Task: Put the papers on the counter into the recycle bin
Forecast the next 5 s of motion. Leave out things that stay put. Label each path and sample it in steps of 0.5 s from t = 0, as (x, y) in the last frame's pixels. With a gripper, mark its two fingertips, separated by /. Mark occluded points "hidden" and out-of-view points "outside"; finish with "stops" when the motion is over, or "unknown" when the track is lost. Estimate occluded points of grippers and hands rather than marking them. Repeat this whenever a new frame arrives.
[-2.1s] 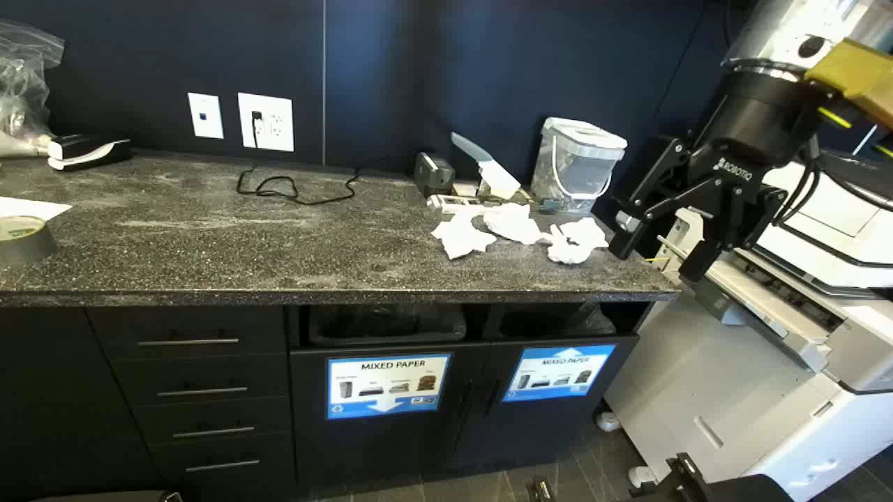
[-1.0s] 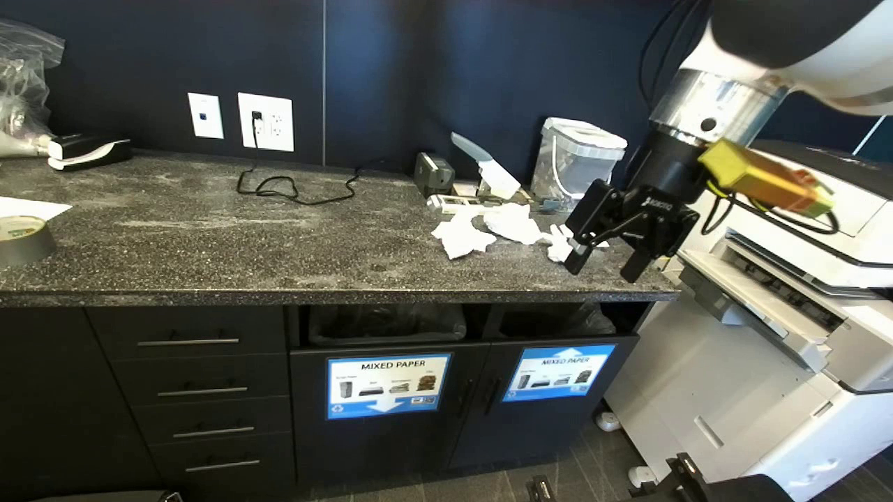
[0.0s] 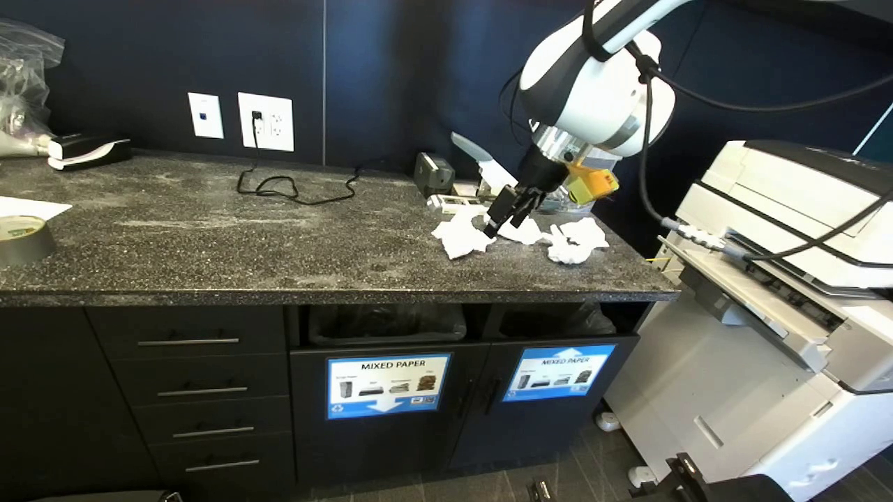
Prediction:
crumpled white paper: (462, 234) (462, 234) (462, 234) (462, 234) (461, 234) (460, 234) (462, 236) (470, 242) (507, 258) (545, 275) (558, 288)
crumpled white paper: (512, 223) (512, 223) (512, 223) (512, 223) (512, 223) (512, 223) (513, 223) (517, 224) (530, 229) (537, 232) (537, 233)
gripper: (514, 226)/(490, 236) (489, 222)/(471, 234) (478, 228)/(459, 239) (474, 225)/(456, 236) (473, 227)/(455, 239) (470, 232)/(454, 243) (465, 240)/(459, 245) (471, 251)/(469, 252) (507, 266)/(505, 267) (552, 285)/(550, 286) (559, 296)/(557, 298)

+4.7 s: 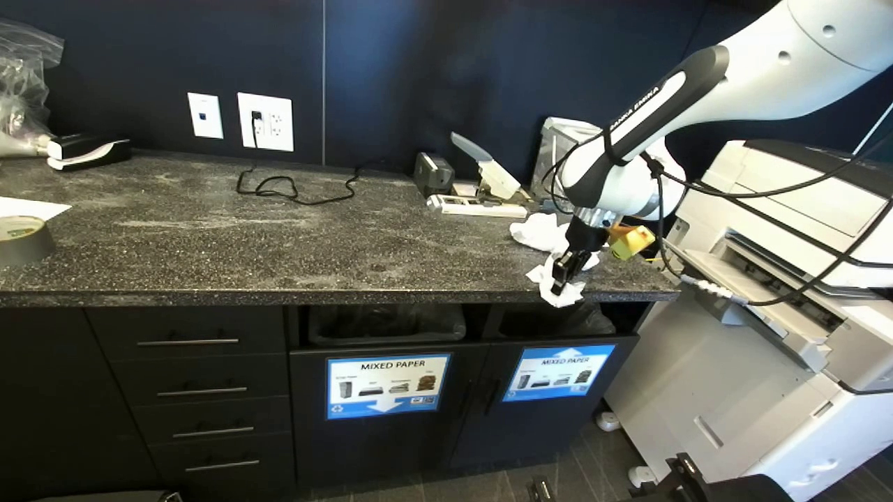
crumpled white paper: (555, 282) (561, 293) (564, 304) (565, 315) (563, 332) (560, 341) (552, 337) (541, 328) (535, 326) (530, 324) (524, 323)
gripper: (558, 291)/(556, 292) (562, 301)/(560, 302) (564, 312)/(562, 313) (563, 324)/(560, 325) (559, 337)/(556, 338) (557, 354)/(553, 355) (545, 333)/(542, 333) (536, 327)/(532, 327) (527, 320)/(524, 320) (522, 318)/(519, 318) (521, 320)/(515, 320)

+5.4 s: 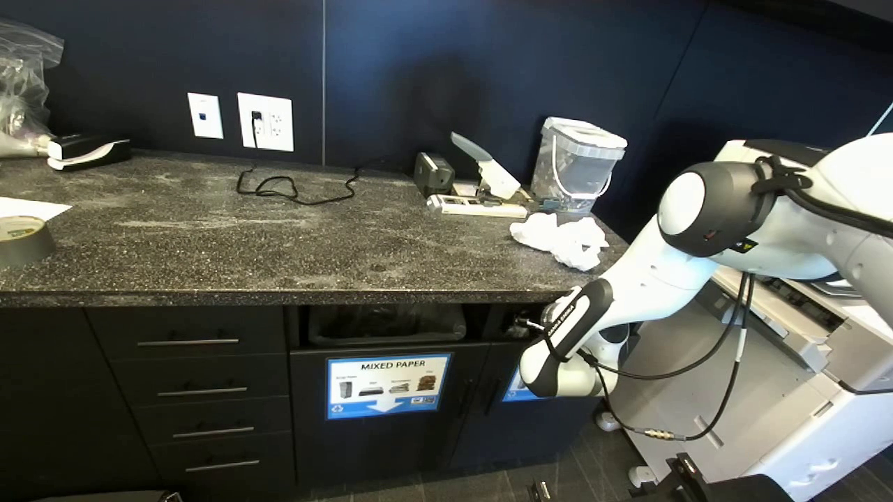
gripper: (531, 321)/(510, 320) (542, 324)/(513, 323) (553, 328)/(523, 328) (553, 327)/(524, 332) (577, 316)/(549, 327) (603, 258)/(579, 276) (608, 231)/(591, 254) (589, 237)/(578, 259) (584, 245)/(577, 267) (582, 247)/(576, 269) (579, 254)/(576, 266)

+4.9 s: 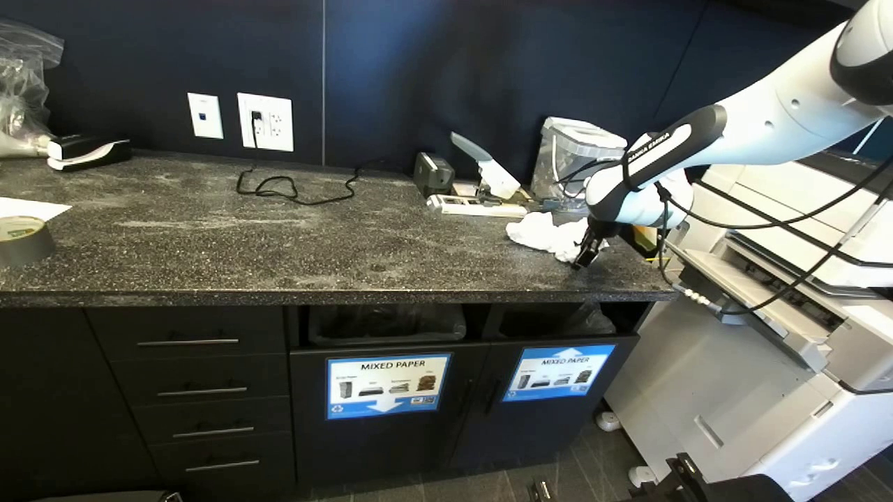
crumpled white paper: (576, 247) (584, 251) (596, 261) (610, 276) (617, 295) (610, 313) (598, 328) (586, 335) (575, 338) (571, 329) (564, 324)
gripper: (579, 252)/(576, 268) (581, 262)/(580, 265) (593, 275)/(593, 277) (613, 291)/(613, 293) (613, 309)/(612, 310) (602, 329)/(600, 330) (588, 340)/(585, 341) (570, 344)/(567, 345) (559, 346)/(555, 347) (557, 331)/(554, 331) (550, 324)/(546, 324)

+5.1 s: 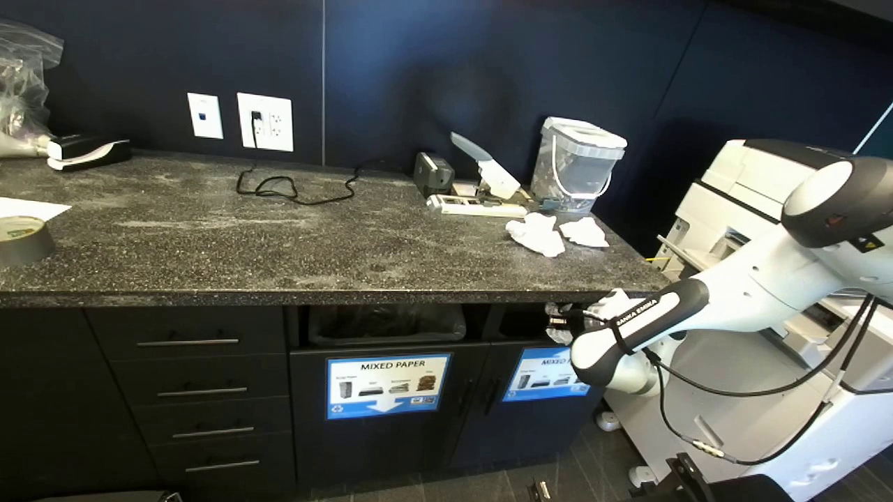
crumpled white paper: (564, 323) (558, 321) (555, 320) (552, 320) (553, 319) (558, 318) (546, 315) hidden hidden hidden hidden
gripper: (549, 324)/(546, 324) (544, 324)/(541, 323) (541, 321)/(537, 321) (547, 325)/(532, 323) (556, 328)/(529, 324) (573, 329)/(544, 326) (563, 328)/(535, 327) (551, 322)/(526, 325) (567, 328)/(541, 332) (576, 335)/(551, 346) (600, 330)/(579, 348)

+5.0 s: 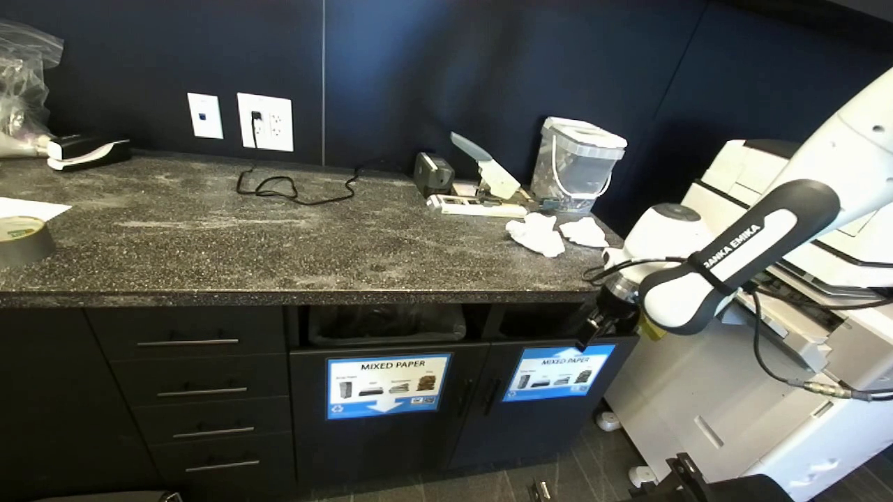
gripper: (600, 330)/(579, 348) (620, 275)/(600, 294) (629, 238)/(607, 255) (628, 232)/(601, 240) (630, 230)/(603, 231) (618, 227)/(593, 224) (603, 231)/(579, 227) (599, 234)/(574, 232) (595, 238)/(573, 238) (586, 237)/(577, 238) (586, 240)/(584, 240)

